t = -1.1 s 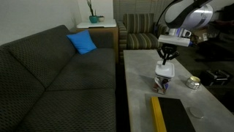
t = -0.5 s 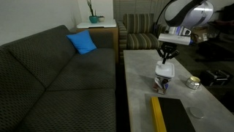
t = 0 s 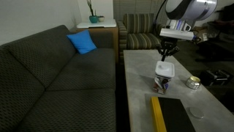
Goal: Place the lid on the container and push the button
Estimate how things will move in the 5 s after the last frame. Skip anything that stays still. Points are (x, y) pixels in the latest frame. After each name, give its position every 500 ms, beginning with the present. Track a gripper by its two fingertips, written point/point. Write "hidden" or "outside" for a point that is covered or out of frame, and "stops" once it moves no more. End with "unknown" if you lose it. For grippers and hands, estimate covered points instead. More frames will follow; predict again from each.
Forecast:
gripper: (163, 61)/(163, 61) (167, 69)/(167, 69) (167, 67)/(167, 67) (167, 65)/(167, 65) (168, 63)/(168, 63) (168, 63)/(167, 63) (166, 63)/(165, 63) (165, 66)/(165, 66) (164, 66)/(164, 66) (164, 66)/(164, 66) (163, 62)/(163, 62)

